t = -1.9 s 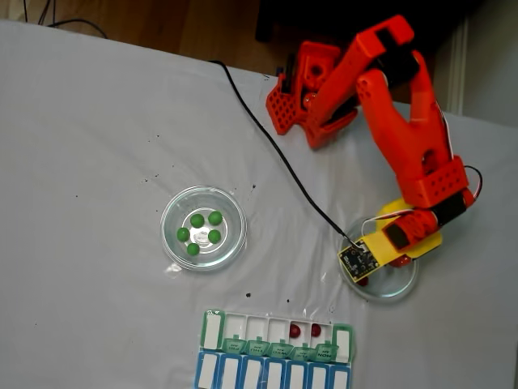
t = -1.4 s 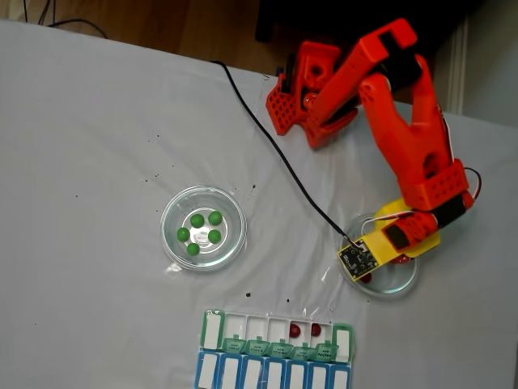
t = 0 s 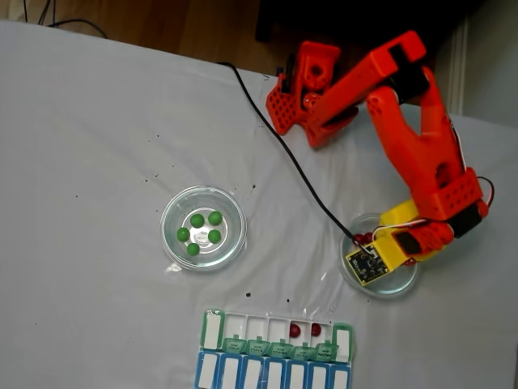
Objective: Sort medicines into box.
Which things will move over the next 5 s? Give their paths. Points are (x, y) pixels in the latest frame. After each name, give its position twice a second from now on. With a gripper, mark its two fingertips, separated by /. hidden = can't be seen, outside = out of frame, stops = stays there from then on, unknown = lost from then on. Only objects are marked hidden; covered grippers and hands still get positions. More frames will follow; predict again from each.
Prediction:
orange robot gripper: (386, 257)/(380, 246) (387, 257)/(380, 246) (388, 258)/(381, 246) (388, 258)/(381, 247) (358, 276)/(353, 264) (320, 298)/(317, 285) (289, 317)/(288, 303) (284, 323)/(283, 309) (279, 329)/(279, 316) (276, 336)/(276, 320) (276, 342)/(276, 320)

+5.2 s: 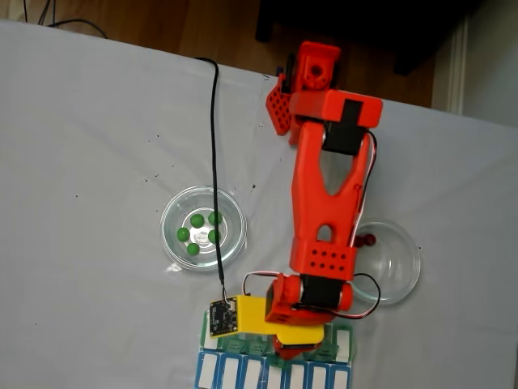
orange robot gripper: (276, 344)/(276, 320) (277, 340)/(277, 318) (282, 326)/(282, 312) (343, 283)/(339, 271) (383, 261)/(376, 250) (380, 263)/(374, 252) (380, 264)/(373, 253) (374, 267)/(368, 255) (371, 265)/(364, 254) (371, 261)/(365, 249) (372, 260)/(366, 246)

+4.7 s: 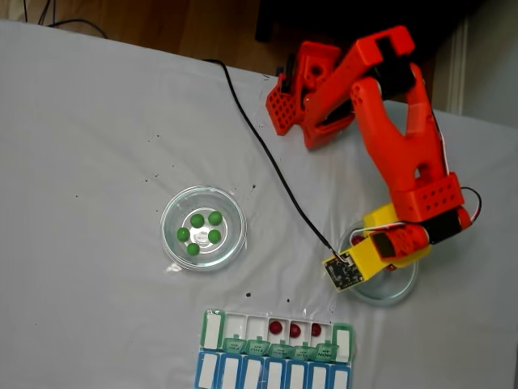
orange robot gripper: (372, 259)/(366, 246) (373, 261)/(366, 246) (373, 262)/(366, 245) (373, 263)/(366, 244) (380, 257)/(372, 241) (377, 254)/(369, 238) stops

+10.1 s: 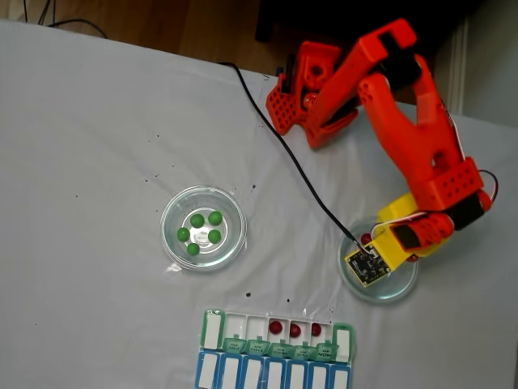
orange robot gripper: (389, 250)/(381, 238) (360, 270)/(354, 257) (331, 290)/(327, 277) (302, 310)/(300, 296) (274, 317)/(274, 303) (252, 325)/(252, 311) (252, 332)/(253, 319) (257, 333)/(257, 319) (257, 343)/(258, 319) (258, 342)/(259, 317) (261, 330)/(261, 311)

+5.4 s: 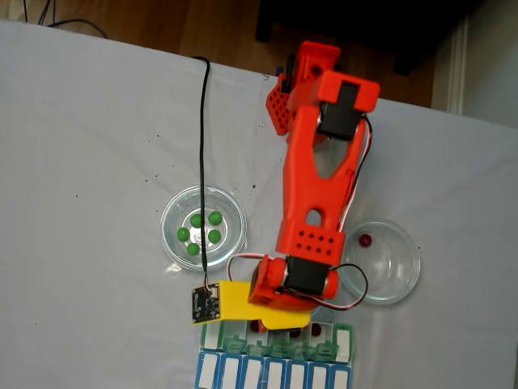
orange robot gripper: (263, 319)/(264, 306) (321, 289)/(317, 274) (364, 271)/(357, 258) (374, 264)/(367, 252) (378, 259)/(370, 246) (376, 259)/(368, 246) (374, 259)/(366, 246) (373, 258)/(365, 245) stops

